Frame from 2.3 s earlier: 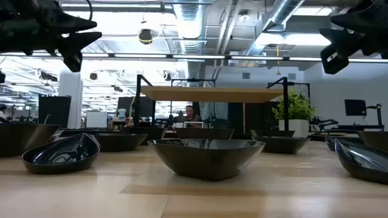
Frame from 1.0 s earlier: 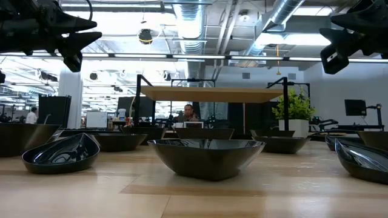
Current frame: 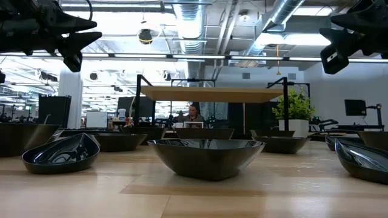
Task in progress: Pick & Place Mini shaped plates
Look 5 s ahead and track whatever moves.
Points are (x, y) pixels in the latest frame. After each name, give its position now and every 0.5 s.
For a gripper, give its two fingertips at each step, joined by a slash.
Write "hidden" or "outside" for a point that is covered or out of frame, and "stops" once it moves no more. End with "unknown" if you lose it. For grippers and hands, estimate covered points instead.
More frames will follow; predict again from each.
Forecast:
robot's left gripper: (101, 35)/(96, 26) (101, 35)/(96, 26) (101, 34)/(96, 25) (101, 34)/(96, 25) (101, 33)/(96, 25) (101, 32)/(96, 23) (101, 31)/(96, 22) (100, 30)/(96, 21) stops
robot's right gripper: (333, 22)/(322, 31) (328, 25)/(318, 34) outside (361, 44)/(362, 52) (357, 89)/(366, 94) (356, 110)/(365, 114) (346, 130)/(355, 132) (340, 139)/(350, 140) (340, 139)/(351, 140) (338, 141)/(349, 143) (340, 143)/(351, 145)

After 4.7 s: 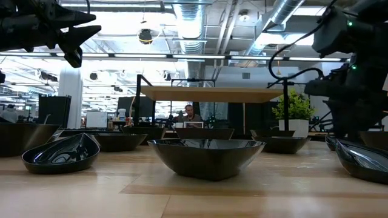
small black teardrop plate: (346, 144) (347, 145) (346, 145) (346, 145) (346, 144) (348, 143) (344, 134) (315, 92) (270, 43) (246, 61) (247, 83)
robot's left gripper: (100, 28)/(95, 19) (100, 27)/(95, 17) (100, 24)/(95, 15) (100, 24)/(95, 15) (100, 23)/(94, 13) (100, 22)/(94, 13) (100, 22)/(94, 13) (99, 21)/(94, 12) stops
robot's right gripper: (337, 143)/(349, 145) (335, 148)/(346, 150) (338, 149)/(349, 151) (342, 144)/(353, 146) (343, 148)/(350, 150) (345, 149)/(347, 149) (342, 140)/(343, 141) (307, 88)/(308, 89) (266, 37)/(267, 37) (243, 63)/(243, 63) (246, 84)/(246, 85)

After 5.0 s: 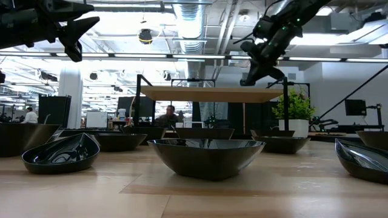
robot's right gripper: (246, 84)/(246, 85) (251, 88)/(252, 88) (252, 88)/(252, 89) (251, 87)/(254, 89) (241, 70)/(243, 72) (231, 80)/(232, 81) (233, 89)/(235, 89) (238, 90)/(239, 90) (239, 90)/(241, 90) (242, 90)/(243, 90) (231, 49)/(232, 51)

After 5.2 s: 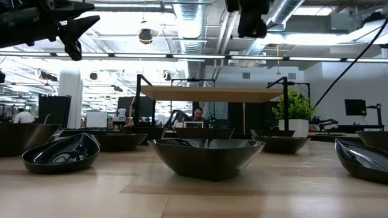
robot's left gripper: (99, 18)/(94, 8) (99, 17)/(94, 8) (99, 17)/(94, 8) (99, 16)/(94, 7) (99, 15)/(94, 5) (98, 14)/(93, 4) (98, 12)/(93, 3) (98, 12)/(92, 2) (98, 11)/(92, 1) (97, 9)/outside (97, 8)/outside
robot's right gripper: (240, 33)/(240, 37) (303, 26)/(302, 32) (374, 41)/(372, 50) (372, 104)/(374, 108) (361, 143)/(364, 145) (363, 146)/(367, 147) (365, 119)/(375, 125) (384, 136)/outside (371, 138)/(387, 145) (375, 143)/outside (373, 155)/outside

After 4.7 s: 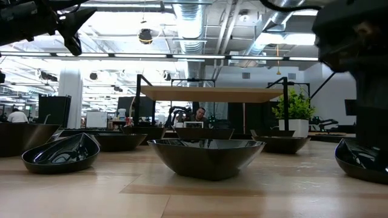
small black teardrop plate: (369, 162) (369, 162) (369, 162) (370, 160) (340, 69) hidden hidden (238, 18) (244, 36) (247, 53) (252, 68)
robot's right gripper: (374, 152)/outside (373, 155)/(387, 163) (373, 156)/(380, 160) (375, 157)/(376, 158) (352, 97)/(352, 97) outside outside (239, 9)/(239, 9) (248, 40)/(248, 40) (246, 53)/(246, 53) (252, 71)/(252, 71)

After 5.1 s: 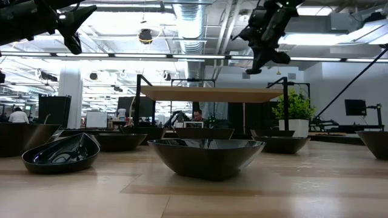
small black teardrop plate: (253, 71) (253, 79) (253, 84) (252, 87) stops
robot's left gripper: (96, 7)/outside (96, 7)/outside (96, 7)/outside (96, 7)/outside (96, 7)/outside (96, 7)/outside (96, 7)/outside (96, 7)/outside (96, 7)/outside outside (93, 29)/(91, 17)
robot's right gripper: (252, 72)/(252, 72) (252, 80)/(252, 80) (251, 84)/(251, 84) (251, 87)/(251, 87) (251, 87)/(251, 87) (250, 86)/(253, 88) (252, 67)/(254, 69) (270, 17)/(271, 21) (272, 14)/(272, 19) (276, 14)/(275, 21) (287, 2)/(285, 9)

